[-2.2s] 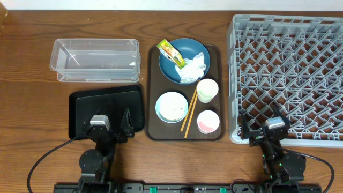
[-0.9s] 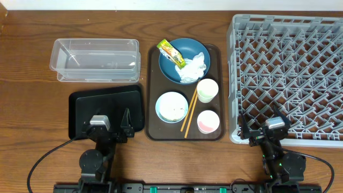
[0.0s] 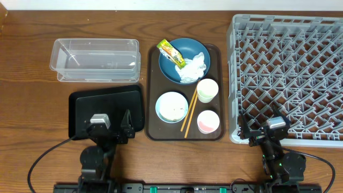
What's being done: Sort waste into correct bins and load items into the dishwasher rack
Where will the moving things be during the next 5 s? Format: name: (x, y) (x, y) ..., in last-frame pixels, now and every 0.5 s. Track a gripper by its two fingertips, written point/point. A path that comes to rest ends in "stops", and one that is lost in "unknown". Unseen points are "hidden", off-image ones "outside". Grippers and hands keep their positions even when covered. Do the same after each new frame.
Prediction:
yellow-green snack wrapper: (171, 53) (171, 53) (171, 53) (171, 53) (171, 53) (172, 54) (172, 54) (173, 54) (173, 54) (174, 49) (141, 51)
robot's left gripper: (102, 113)/(127, 111) (100, 101)/(127, 97) (104, 102)/(131, 96) (115, 91)/(141, 86) (140, 53)/(165, 46) (163, 55)/(184, 45) (169, 62)/(186, 53) (169, 62)/(183, 54) (173, 61)/(178, 58) (175, 61)/(175, 61) (141, 44)/(141, 44)
robot's right gripper: (242, 113)/(271, 107) (248, 106)/(279, 101) (246, 89)/(276, 86) (243, 90)/(271, 89) (243, 91)/(271, 90) (243, 92)/(271, 91) (243, 92)/(270, 91) (243, 93)/(270, 92) stops

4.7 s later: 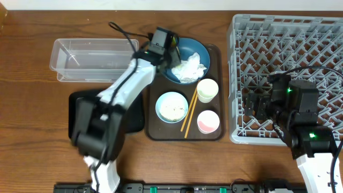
yellow-green snack wrapper: (173, 47) (120, 54) (110, 63) (110, 63) (110, 63) (110, 63) (110, 63) (110, 63) (110, 63) hidden (110, 63)
crumpled white napkin: (189, 69) (189, 69) (189, 69) (189, 69) (190, 68) (191, 68) (191, 65) (152, 44) (121, 49) (116, 64) (115, 63)
robot's left gripper: (171, 58)/(171, 57) (119, 54)/(119, 53) (109, 58)/(116, 43) (160, 44)/(175, 46) (179, 63)/(195, 69) (180, 71)/(193, 75) (183, 67)/(183, 67) (139, 42)/(140, 42) (106, 48)/(109, 47) (100, 57)/(119, 52) (150, 80)/(173, 77)

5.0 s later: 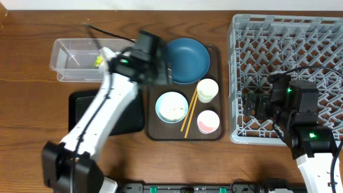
small light blue bowl: (171, 107) (171, 107) (171, 108) (166, 104) (149, 95) (128, 96) (114, 101) (114, 101) (114, 101) (112, 98) (122, 93)
white rice: (172, 109) (172, 109) (172, 109) (166, 106) (149, 97) (125, 99) (105, 114) (109, 119) stops
robot's left gripper: (150, 80)/(173, 77) (176, 101)/(193, 101) (181, 107)/(187, 107) (183, 108)/(184, 108) (163, 92)/(164, 92) (135, 91)/(135, 91) (115, 94)/(115, 94) (110, 93)/(109, 93) (108, 92)/(108, 91) (107, 90)/(107, 90) (117, 87)/(117, 87)

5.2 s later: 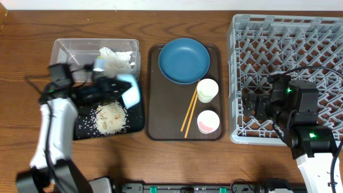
small light blue bowl: (128, 90) (155, 94) (162, 97) stops
pale pink cup: (208, 122) (208, 122) (208, 122) (206, 121) (202, 119) (195, 105) (189, 81) (197, 90) (198, 90) (199, 89) (227, 78)
robot's left gripper: (132, 85)/(132, 85) (170, 99)/(171, 99) (167, 99)/(178, 101) (185, 102)/(196, 105) (197, 122)/(199, 122) (181, 99)/(181, 99) (187, 84)/(187, 83) (192, 91)/(193, 91) (193, 92)/(193, 92) (192, 93)/(194, 91) (160, 97)/(174, 92)
robot's right gripper: (243, 96)/(270, 95) (243, 96)/(270, 95) (243, 96)/(270, 95) (243, 96)/(270, 95) (243, 96)/(270, 95) (249, 96)/(278, 96) (207, 118)/(219, 101) (197, 105)/(206, 81) (196, 106)/(198, 85) (197, 104)/(198, 88) (220, 92)/(230, 85)

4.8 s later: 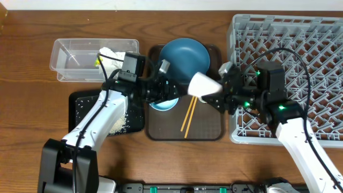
pale pink cup: (204, 86) (273, 68) (335, 79) (337, 99) (337, 110) stops
pale green cup: (207, 90) (207, 90) (207, 90) (207, 90) (207, 90) (207, 90) (207, 90) (207, 86) (206, 87) (205, 88) (199, 94)
robot's left gripper: (175, 96)/(186, 92) (140, 92)/(159, 89) (136, 93)/(156, 90) (136, 94)/(156, 91) (135, 94)/(157, 91) (157, 74)/(178, 75) (189, 92)/(208, 97) (192, 96)/(203, 99) (191, 82)/(205, 84) (187, 90)/(200, 90) (190, 94)/(191, 94)
robot's right gripper: (204, 96)/(212, 86) (273, 74)/(289, 74) (340, 82)/outside outside (331, 94)/outside (319, 68)/(342, 87) (295, 65)/(321, 78) stops

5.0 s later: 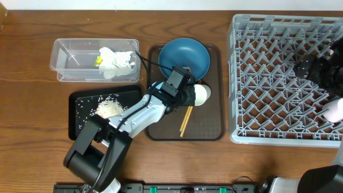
pale green cup: (199, 94) (185, 68) (192, 77) (195, 81) (196, 83) (199, 80) (274, 61) (292, 73) (309, 86) (322, 96) (322, 96)
robot's left gripper: (190, 94)/(191, 94) (178, 70)/(178, 70) (187, 80)/(187, 80) (188, 82)/(188, 82) (189, 83)/(189, 83) (173, 87)/(178, 86) (140, 81)/(146, 80) (138, 82)/(144, 80) (138, 83)/(144, 81) (135, 87)/(147, 85) (124, 101)/(137, 98)
robot's right gripper: (295, 68)/(321, 80) (273, 72)/(296, 78) (214, 93)/(223, 82) (193, 98)/(192, 76) (194, 93)/(192, 77) (198, 87)/(204, 79) (271, 67)/(288, 67) (321, 81)/(338, 88) (324, 88)/(341, 97) (311, 81)/(336, 95) (256, 57)/(279, 60)

